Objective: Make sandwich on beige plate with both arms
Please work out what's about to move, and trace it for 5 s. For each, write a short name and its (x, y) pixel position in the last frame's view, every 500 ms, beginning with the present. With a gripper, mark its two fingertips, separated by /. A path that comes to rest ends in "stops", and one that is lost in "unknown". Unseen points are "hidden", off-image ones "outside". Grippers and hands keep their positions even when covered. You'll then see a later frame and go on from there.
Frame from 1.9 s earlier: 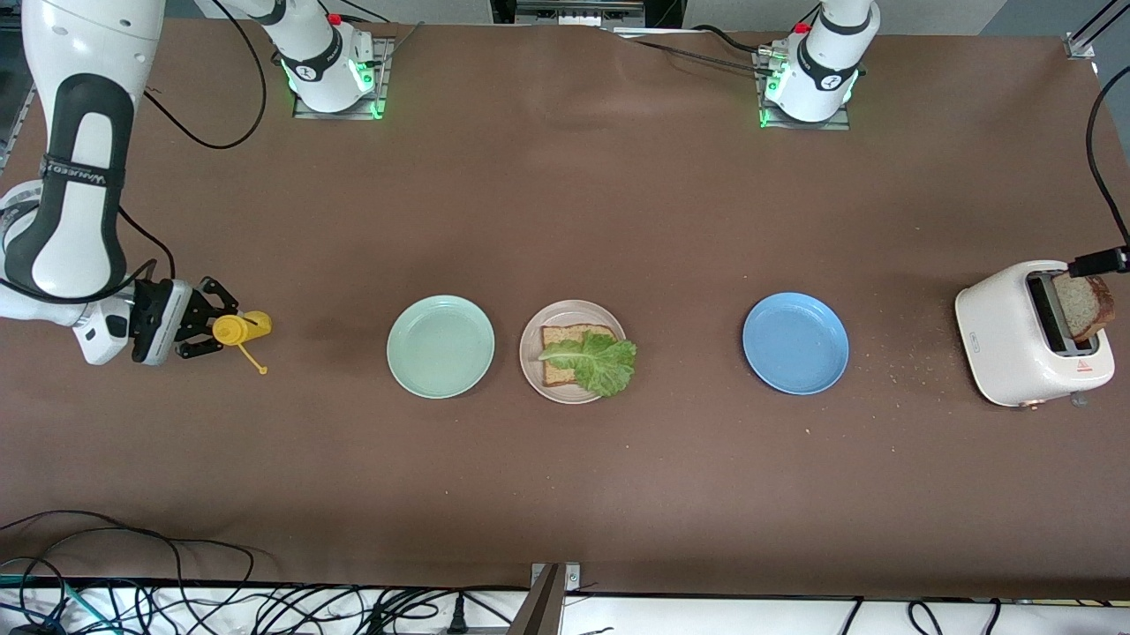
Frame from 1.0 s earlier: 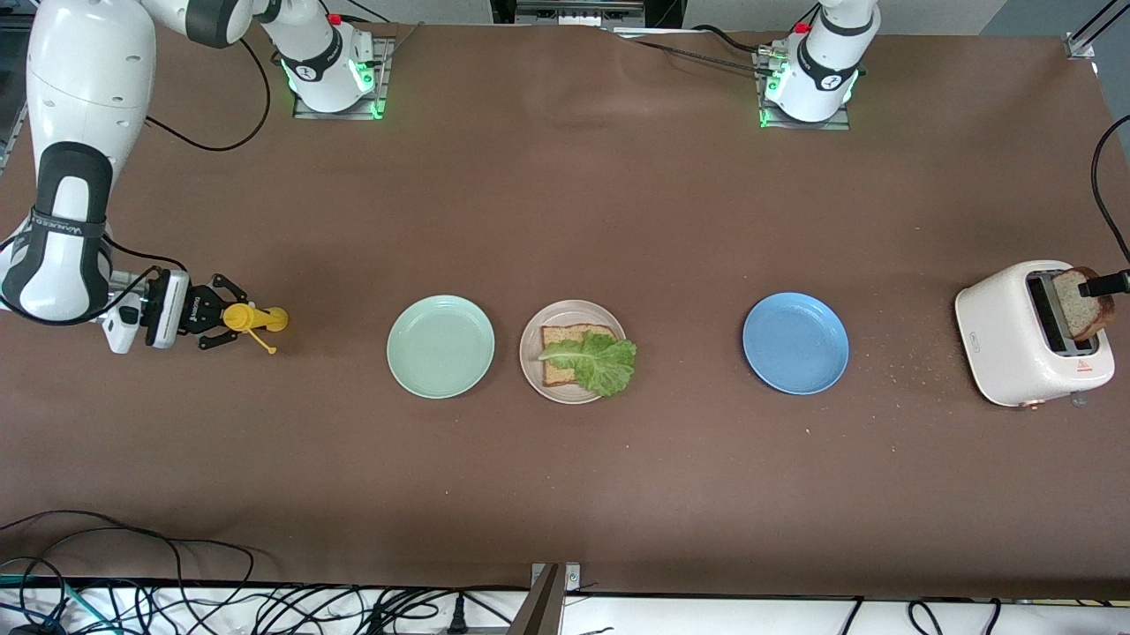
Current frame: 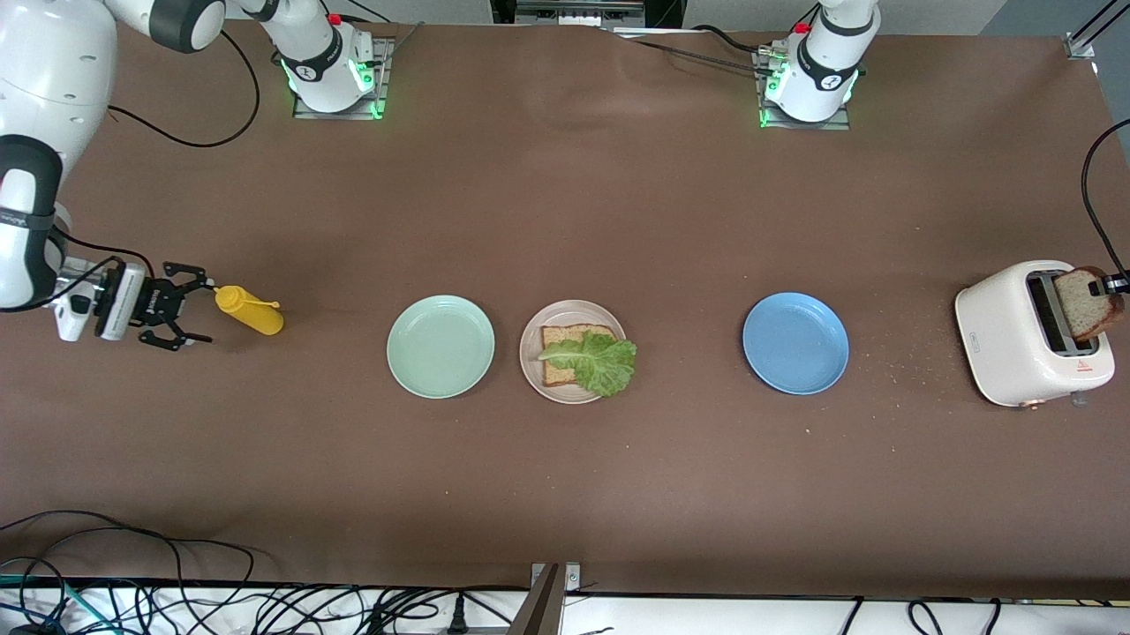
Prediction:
toasted bread slice: (1088, 303) (1072, 303) (1057, 303) (982, 313) (881, 327) (780, 340) (718, 350) (656, 359) (594, 368) (579, 360) (576, 357)
robot's left gripper: (1094, 289)/(1102, 287) (1128, 280)/outside (1095, 281)/(1100, 281) (1033, 277)/(1037, 277) (907, 295)/(910, 296) (814, 325)/(815, 325) (733, 347)/(734, 346) (666, 359)/(667, 358) (620, 355)/(621, 354) (601, 347)/(603, 346) (599, 341)/(601, 340)
robot's right gripper: (212, 336)/(227, 292) (147, 340)/(164, 294) (124, 330)/(143, 291) (130, 317)/(161, 303) (137, 298)/(186, 303) (134, 286)/(202, 291) (115, 292)/(183, 297) (128, 287)/(197, 290) stops

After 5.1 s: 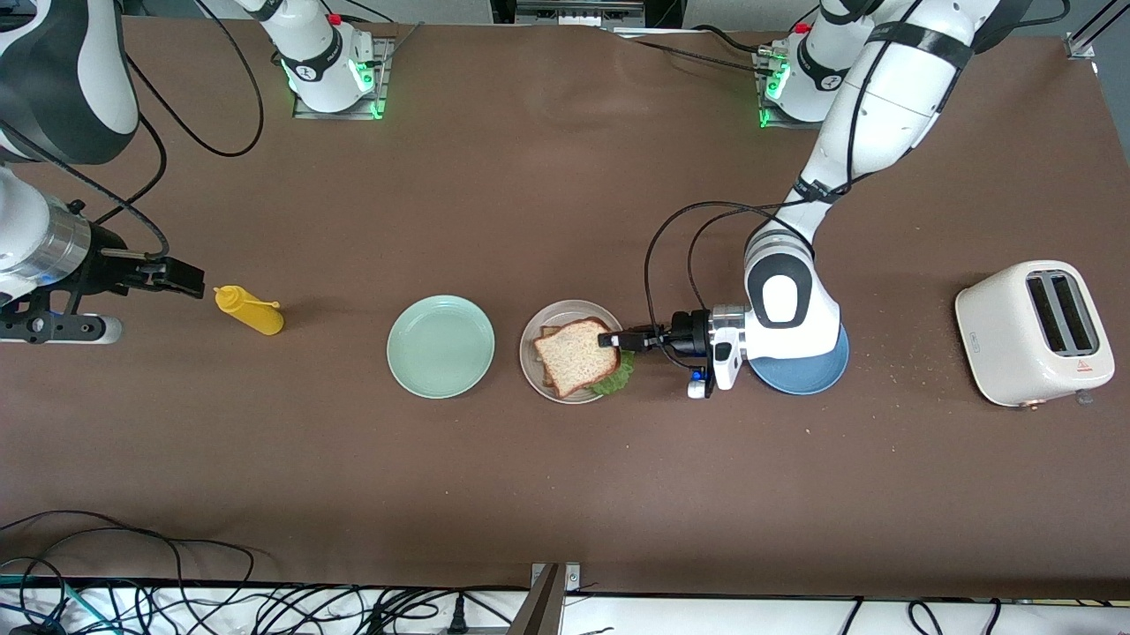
robot's left gripper: (598, 340)/(600, 339) (600, 341)/(602, 340) (617, 346)/(632, 343) (644, 351)/(666, 354) (731, 356)/(762, 368) (815, 331)/(860, 346) (933, 283)/(997, 296) (959, 222)/(1031, 236) (958, 207)/(1033, 222) (966, 208)/(1042, 215) (955, 210)/(1030, 218)

